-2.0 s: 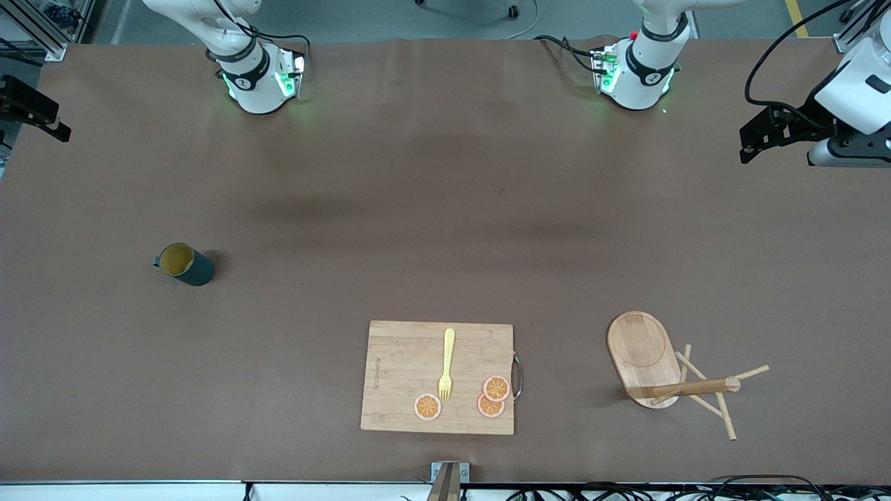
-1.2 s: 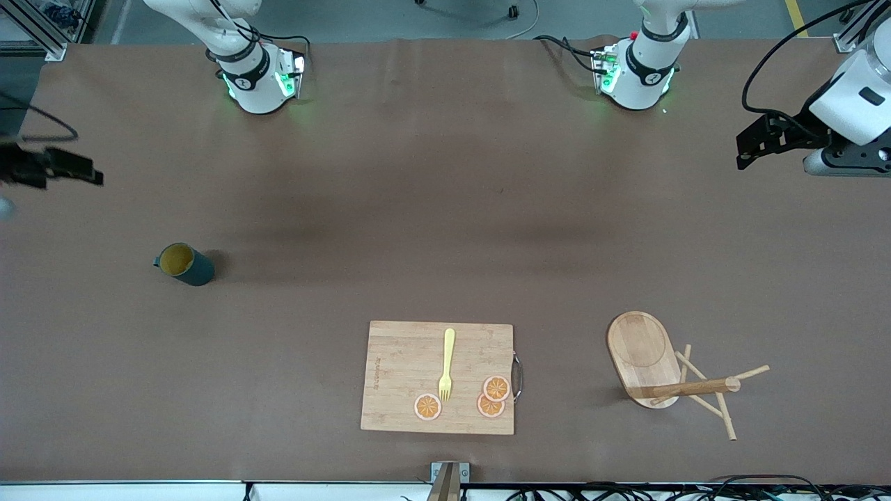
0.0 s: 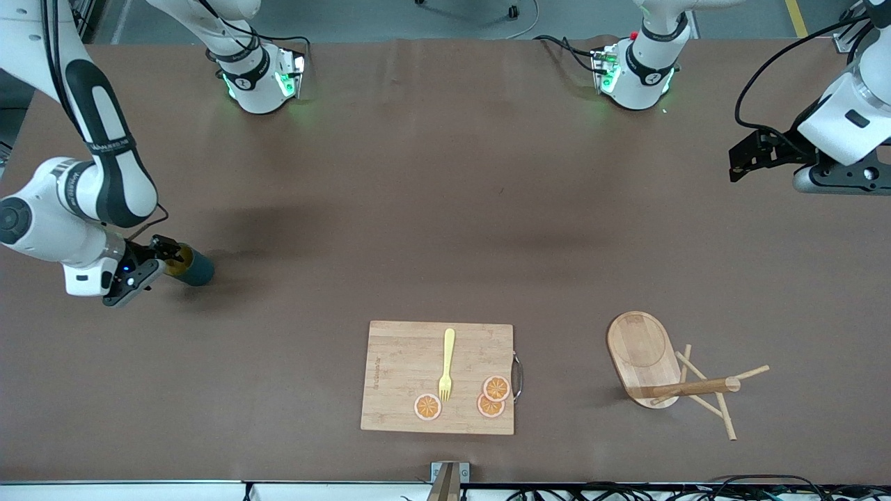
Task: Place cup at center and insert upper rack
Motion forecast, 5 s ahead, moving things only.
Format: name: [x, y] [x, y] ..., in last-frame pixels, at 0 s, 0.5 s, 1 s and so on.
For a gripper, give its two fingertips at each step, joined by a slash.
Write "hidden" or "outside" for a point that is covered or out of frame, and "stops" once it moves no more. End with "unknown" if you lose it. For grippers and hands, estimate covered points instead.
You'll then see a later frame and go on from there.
teal mug: [185, 264] [186, 263] [216, 252] [318, 221] [406, 204] [444, 205] [462, 210] stops
robot's left gripper: [734, 177]/[793, 179] [732, 179]/[791, 182] [728, 182]/[787, 185] [723, 181]/[782, 185] [698, 186]/[756, 187] [644, 186]/[697, 180] [583, 178]/[631, 161] [546, 175]/[586, 150] [495, 176]/[529, 149] [443, 183]/[467, 159] [425, 190]/[446, 169]
robot's right gripper: [147, 285]/[177, 259] [167, 279]/[180, 268] [181, 265]/[182, 264] [285, 232]/[287, 231] [392, 200]/[394, 200] [441, 207]/[443, 208] [443, 213]/[460, 215] [396, 204]/[438, 206] [254, 228]/[302, 222] [120, 230]/[173, 229] [81, 231]/[135, 231]

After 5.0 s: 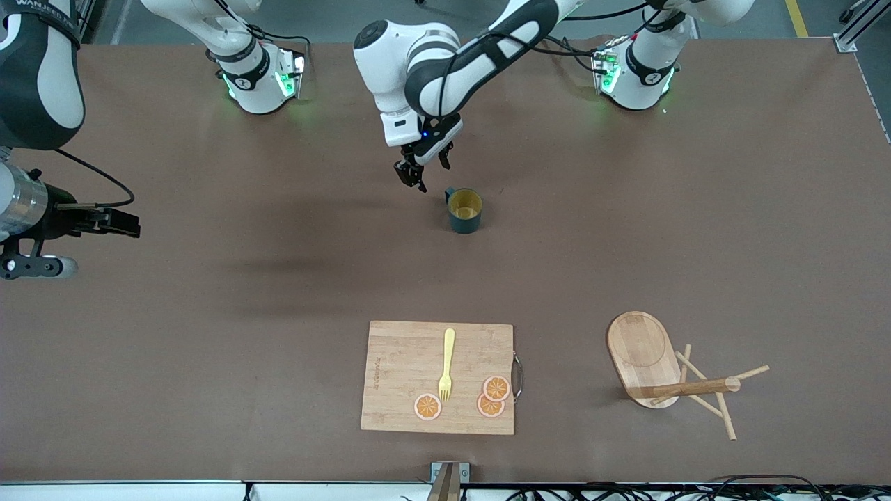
teal mug: [464, 210] [464, 210] [464, 210] [463, 213] [462, 216] [478, 226] [522, 254] [570, 290] [603, 315] [622, 327] [634, 334]
robot's left gripper: [424, 189]/[446, 168] [433, 202]/[452, 184] [437, 203]/[454, 186] [443, 205]/[457, 191] [448, 203]/[453, 197] [451, 215]/[457, 209] [498, 231]/[504, 222] [560, 278]/[563, 268] [600, 305]/[602, 295] [612, 316]/[615, 307] [628, 322]/[631, 313]
robot's right gripper: [81, 231]/[135, 231] [76, 235]/[130, 234] [79, 235]/[133, 233] [77, 235]/[131, 233] [72, 220]/[127, 219] [45, 171]/[102, 171] [38, 160]/[94, 160] [35, 152]/[93, 152] [37, 151]/[95, 150] [39, 145]/[98, 144] [40, 144]/[99, 143]

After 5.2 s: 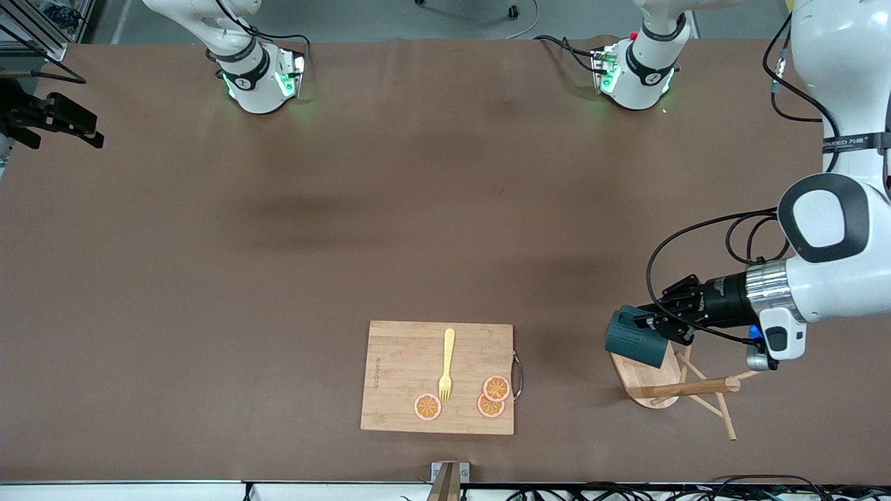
teal mug: [638, 337] [654, 346] [672, 356] [683, 368] stops
robot's left gripper: [637, 322]/[640, 314] [660, 330]/[661, 321] [677, 338]/[676, 331] [693, 349]/[691, 343] [688, 352]/[685, 345] [696, 356]/[693, 348] [707, 364]/[695, 342] [739, 337]/[737, 309] [761, 242]/[796, 224] [740, 174]/[800, 169] [723, 145]/[781, 144]
robot's right gripper: [41, 143]/[99, 143] [32, 138]/[92, 137] [26, 129]/[86, 129] stops

